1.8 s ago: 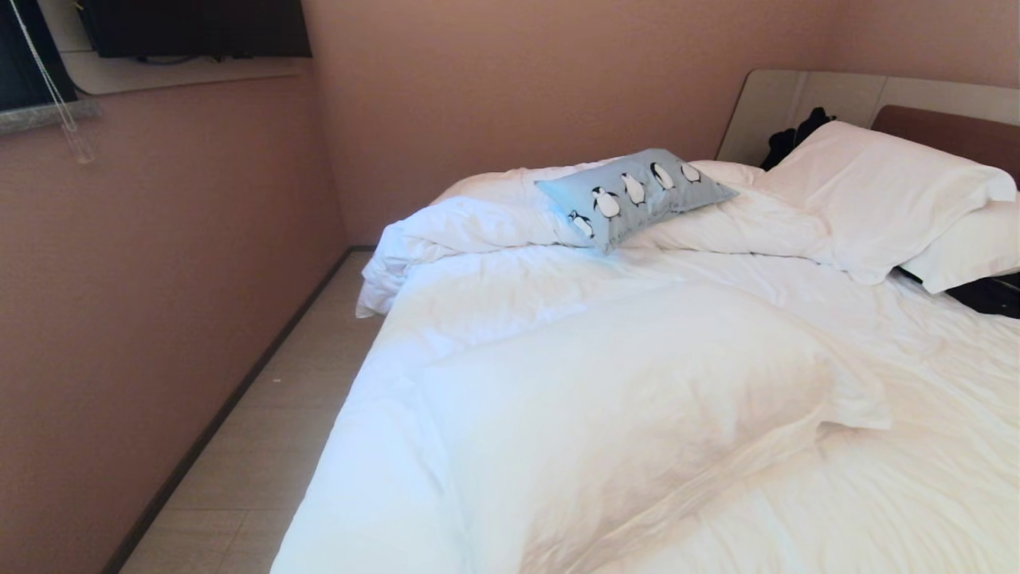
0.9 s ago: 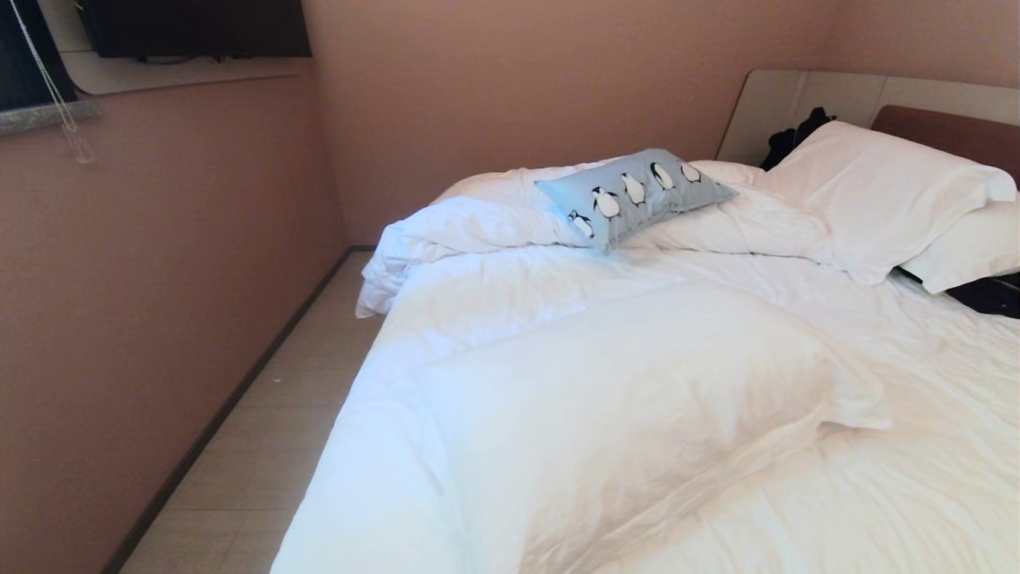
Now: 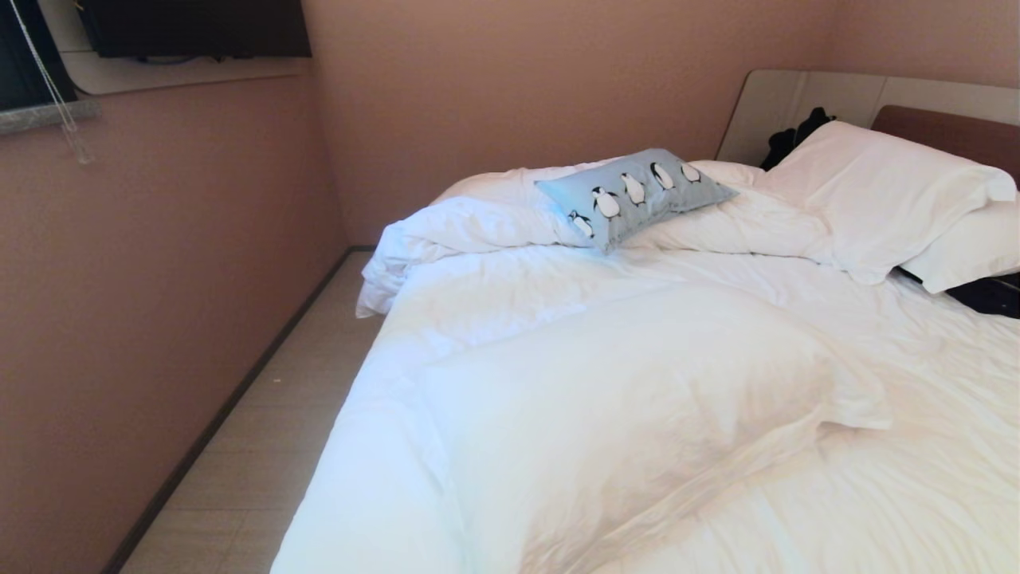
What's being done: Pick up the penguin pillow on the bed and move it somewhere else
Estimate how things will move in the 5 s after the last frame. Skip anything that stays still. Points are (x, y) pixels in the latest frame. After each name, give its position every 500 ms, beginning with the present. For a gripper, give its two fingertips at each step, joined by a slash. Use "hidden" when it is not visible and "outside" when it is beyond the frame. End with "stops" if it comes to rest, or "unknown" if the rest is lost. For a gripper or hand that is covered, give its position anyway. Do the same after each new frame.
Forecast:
robot's right gripper: outside outside outside outside outside (980, 508)/(980, 508) (871, 376)/(871, 376) (798, 326)/(798, 326) (735, 352)/(736, 352) (688, 392)/(698, 392) (664, 408)/(704, 405)

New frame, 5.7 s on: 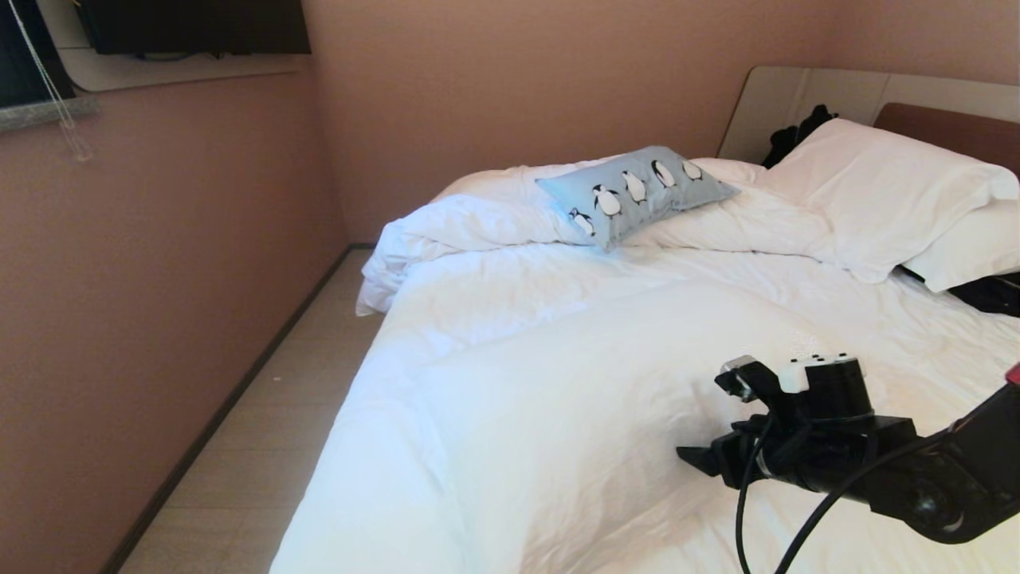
large white pillow: (634, 423) (634, 423) (634, 423) (634, 421) (633, 420) (631, 418) (627, 412) (623, 407) stops
robot's right gripper: (671, 447)/(723, 421) (685, 491)/(734, 448) (680, 494)/(724, 444) (677, 516)/(717, 460) (664, 490)/(708, 441) (665, 441)/(719, 400) (663, 421)/(721, 381) (655, 406)/(714, 376) (657, 405)/(716, 378) (673, 399)/(704, 385) (689, 387)/(691, 387)

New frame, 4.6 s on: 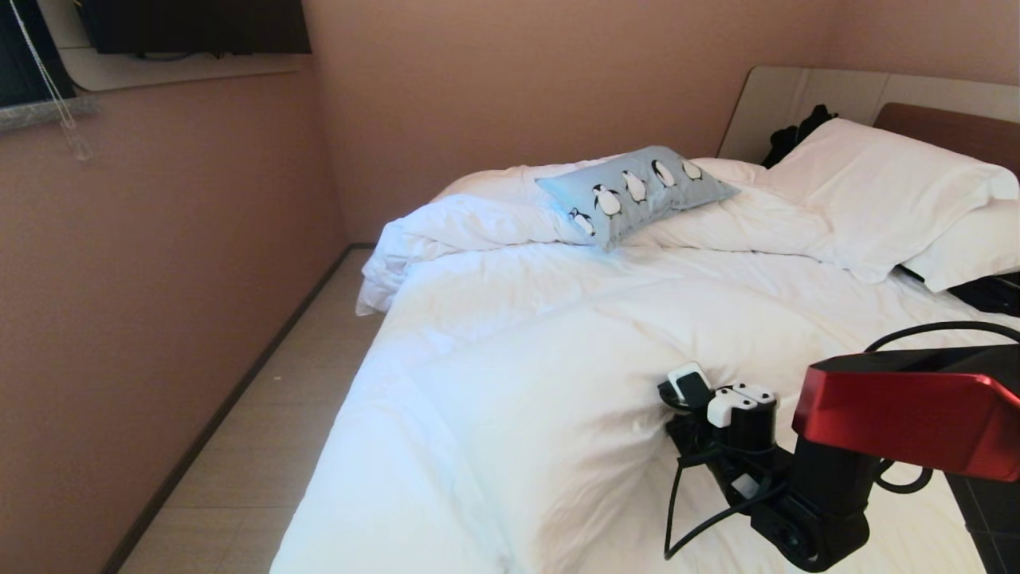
large white pillow: (620, 405) (621, 404) (626, 399) (640, 393) (655, 378) (679, 366) (696, 344) (702, 349) (716, 358) (735, 353) (748, 355)
robot's right gripper: (676, 397)/(701, 386) (690, 386)/(691, 385) (695, 371)/(697, 371) (707, 341)/(709, 341) (742, 292)/(744, 292) (780, 241)/(782, 241) (789, 202)/(791, 202) (793, 217)/(795, 218) (814, 224)/(815, 225) (841, 197)/(843, 198) (841, 189)/(843, 190)

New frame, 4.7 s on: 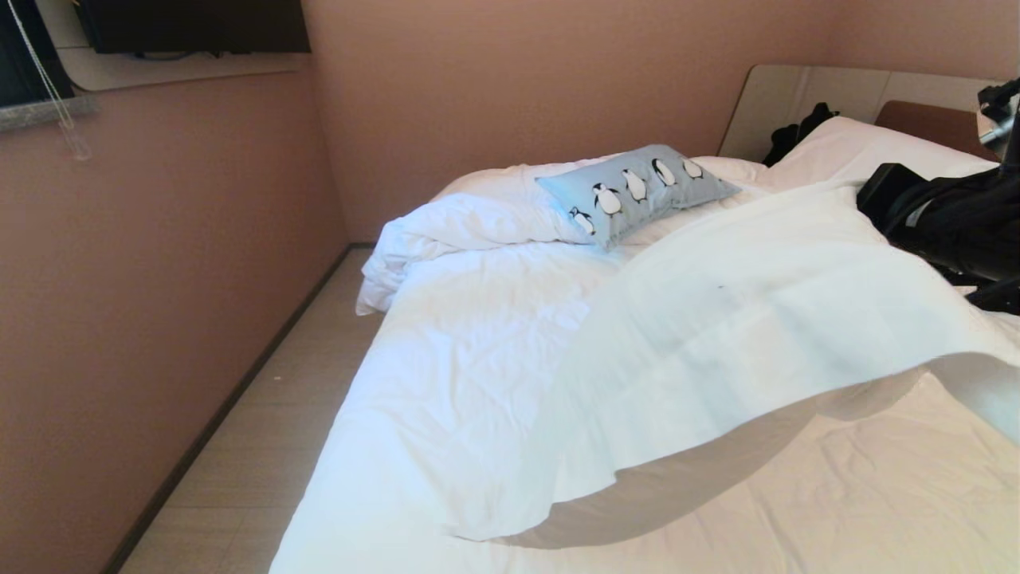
large white pillow: (743, 351) (753, 358) (778, 394) (774, 390) (771, 386) (780, 396) stops
robot's right gripper: (842, 192)/(844, 193) (836, 191)/(838, 192) (816, 200)/(817, 201) (815, 199)/(816, 200) (818, 196)/(819, 197) stops

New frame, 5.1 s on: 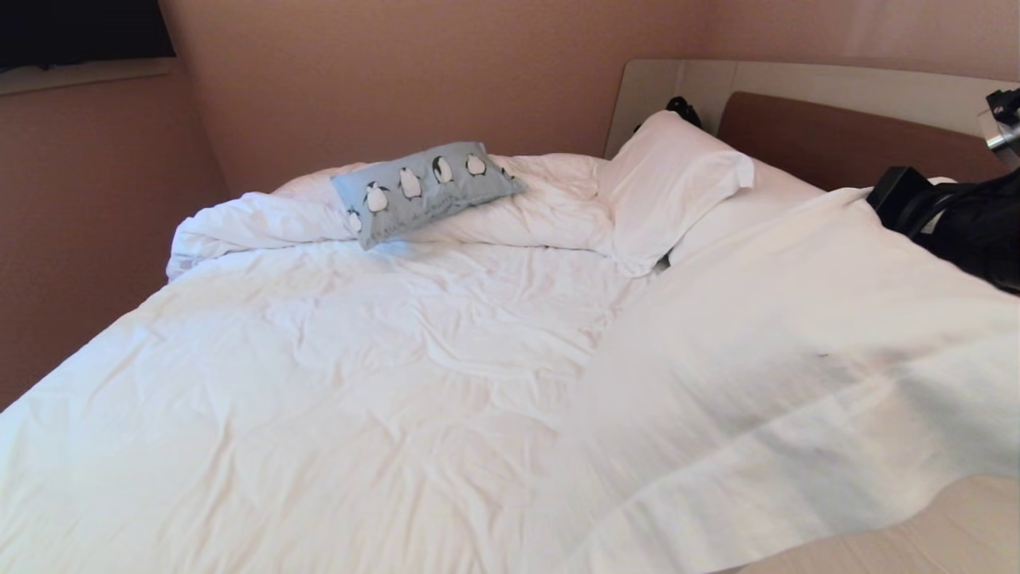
large white pillow: (781, 395) (805, 393) (829, 391) (842, 409) (851, 423) (874, 423) (878, 426) (880, 431) stops
robot's right gripper: (824, 197)/(825, 198) (841, 195)/(843, 196) (898, 191)/(899, 192) (893, 206)/(894, 207) (892, 218)/(893, 218) (911, 225)/(912, 225) (902, 235)/(903, 235) stops

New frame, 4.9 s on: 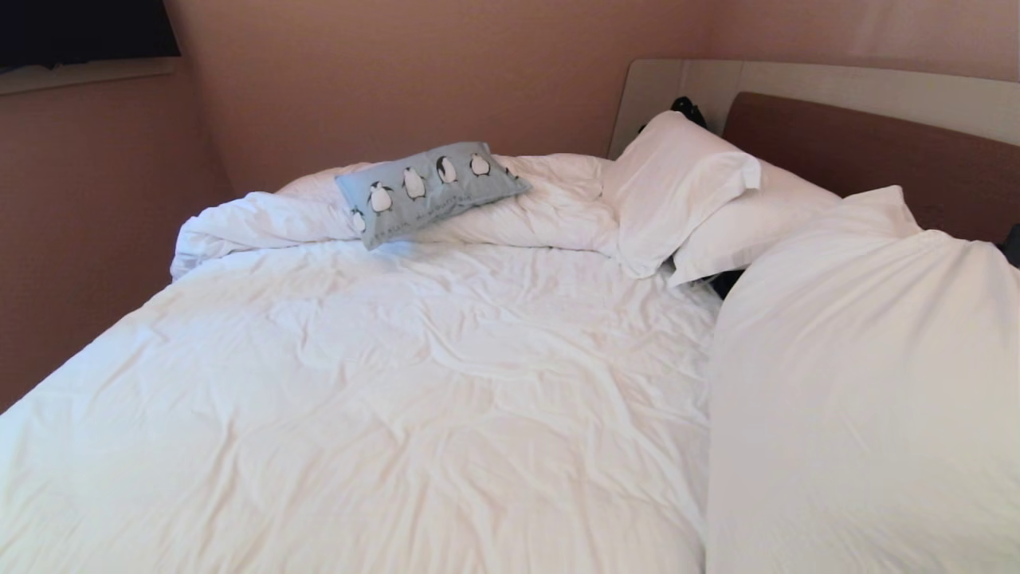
large white pillow: (885, 438) (881, 436) (880, 428) (867, 382) (859, 339) (855, 299) (857, 261) (869, 246) (879, 255) (913, 236) (939, 238)
robot's right gripper: (902, 234)/(902, 234) (899, 229)/(899, 230) (903, 225)/(903, 226) (903, 185)/(903, 186) (924, 146)/(925, 146) (956, 128)/(958, 129) outside outside outside outside outside

